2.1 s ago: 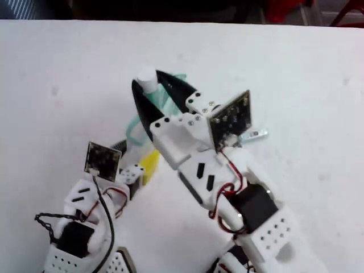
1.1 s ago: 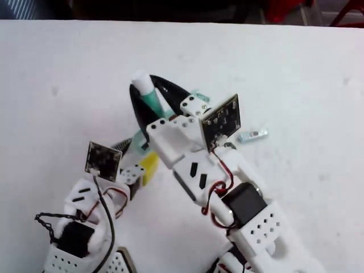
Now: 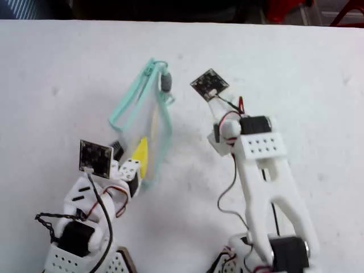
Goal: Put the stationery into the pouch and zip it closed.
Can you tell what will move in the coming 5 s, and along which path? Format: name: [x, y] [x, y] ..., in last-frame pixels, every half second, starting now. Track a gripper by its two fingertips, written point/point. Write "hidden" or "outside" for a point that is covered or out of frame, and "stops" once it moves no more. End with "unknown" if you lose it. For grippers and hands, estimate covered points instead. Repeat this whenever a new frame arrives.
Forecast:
translucent teal zipper pouch: [145, 119] [146, 121] [146, 121] [146, 121] [146, 121] [147, 121] [148, 121] [149, 121] [147, 123] [148, 123] [150, 125]
green and white glue stick: hidden hidden [226, 159] [228, 159] [229, 160] [229, 160] [229, 160] [229, 160] [229, 160] hidden [210, 105]
left gripper: [126, 135]/[145, 136] [129, 137]/[146, 138] [129, 137]/[147, 138] [129, 137]/[147, 138] [129, 137]/[147, 138] [130, 137]/[149, 139] [131, 136]/[153, 140] [131, 136]/[154, 140] [130, 139]/[153, 143] [130, 140]/[153, 144] [132, 142]/[157, 147]
right gripper: [219, 134]/[234, 127] [217, 148]/[233, 142] [219, 155]/[234, 149] [222, 159]/[236, 153] [222, 160]/[237, 154] [222, 160]/[237, 154] [222, 160]/[237, 154] [222, 160]/[237, 154] [222, 159]/[237, 153] [224, 132]/[239, 125] [201, 108]/[219, 98]

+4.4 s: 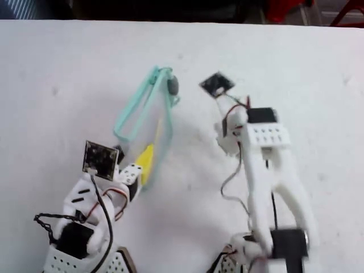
translucent teal zipper pouch: [147, 123] [150, 124] [154, 130] [156, 128] [158, 126] [159, 124] stops
green and white glue stick: hidden [214, 106] [187, 102] [175, 104] [163, 105] [151, 107] hidden hidden hidden hidden hidden
left gripper: [130, 140]/[153, 144] [131, 141]/[156, 146] [139, 145]/[162, 152] [141, 144]/[162, 153] [142, 144]/[163, 154] [143, 143]/[164, 155] stops
right gripper: [226, 135]/[242, 129] [205, 110]/[222, 100] [173, 99]/[198, 86] [163, 102]/[184, 89] [152, 105]/[171, 92] [142, 107]/[158, 95] [155, 98]/[181, 80] [235, 74]/[264, 72] [252, 103]/[280, 101] [248, 123]/[275, 127] [246, 121]/[271, 134]

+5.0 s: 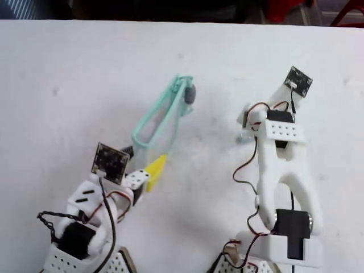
light blue eraser: [253, 135] [253, 135] [253, 135] [253, 137] [253, 137] [249, 140] stops
right gripper: [246, 121]/[271, 134] [246, 123]/[271, 135] [252, 130]/[272, 143] [247, 130]/[268, 143] [246, 132]/[264, 143] [240, 138]/[259, 140] [239, 139]/[255, 140] [239, 139]/[255, 139] [239, 138]/[255, 138] stops

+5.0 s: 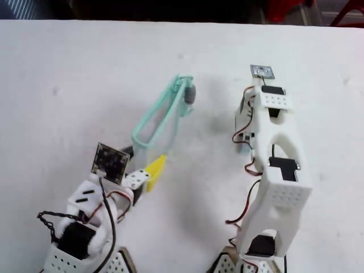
translucent teal zipper pouch: [159, 123] [159, 123] [159, 123] [159, 123] [159, 123] [159, 123] [159, 123] [159, 123] [167, 127] [168, 127] [165, 127]
light blue eraser: [247, 141] hidden hidden hidden [240, 131] [240, 131] [238, 127] [226, 108] [183, 98] [163, 108] hidden
left gripper: [142, 143]/[167, 155] [142, 143]/[167, 155] [142, 143]/[167, 154] [142, 143]/[167, 154] [142, 143]/[167, 154] [142, 143]/[167, 154] [142, 143]/[167, 154] [142, 143]/[167, 154] [152, 146]/[173, 158] [152, 146]/[173, 158] [148, 144]/[170, 157]
right gripper: [240, 136]/[254, 136] [238, 136]/[252, 136] [235, 136]/[250, 136] [233, 136]/[248, 135] [233, 134]/[248, 133] [233, 133]/[248, 133] [230, 128]/[245, 127] [217, 101]/[233, 98] [171, 92]/[189, 82] [151, 105]/[167, 94] [147, 109]/[169, 93]

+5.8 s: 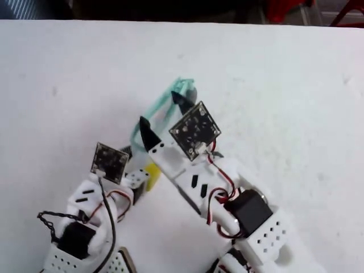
translucent teal zipper pouch: [160, 125] [159, 124] [159, 123] [159, 123] [159, 123] [160, 120] [185, 110] [191, 125] [177, 151] [198, 146] [222, 151]
left gripper: [141, 143]/[165, 154] [141, 142]/[166, 153] [141, 142]/[166, 152] [141, 142]/[166, 153] [141, 143]/[166, 154] [137, 145]/[167, 156] [126, 143]/[161, 154] [126, 139]/[161, 152] [114, 131]/[151, 146] [134, 136]/[166, 159] [157, 145]/[184, 170]
right gripper: [141, 116]/[172, 91] [167, 100]/[196, 82] [173, 94]/[209, 82] [144, 113]/[182, 100] [141, 125]/[169, 114] [160, 115]/[176, 109] [185, 98]/[196, 93] [189, 122]/[199, 114] [177, 148]/[185, 137] [204, 147]/[214, 140] [237, 159]/[252, 152]

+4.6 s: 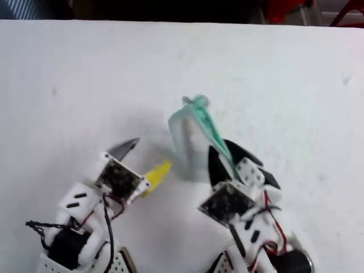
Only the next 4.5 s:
translucent teal zipper pouch: [204, 143] [227, 152] [210, 138] [193, 123] [179, 111] [183, 128] [180, 148] [183, 160] [191, 167] [196, 169]
left gripper: [140, 138]/[171, 162] [161, 147]/[187, 172] [143, 141]/[171, 162] [124, 135]/[156, 151] [111, 130]/[145, 144] [105, 128]/[141, 144] [88, 110]/[123, 116] [97, 115]/[127, 123] [122, 136]/[148, 153] [136, 149]/[160, 172]
right gripper: [211, 146]/[222, 139] [244, 163]/[260, 155] [217, 141]/[230, 132] [189, 118]/[200, 108] [169, 100]/[178, 90] [186, 125]/[190, 114] [187, 146]/[191, 134] [189, 154]/[193, 141] stops

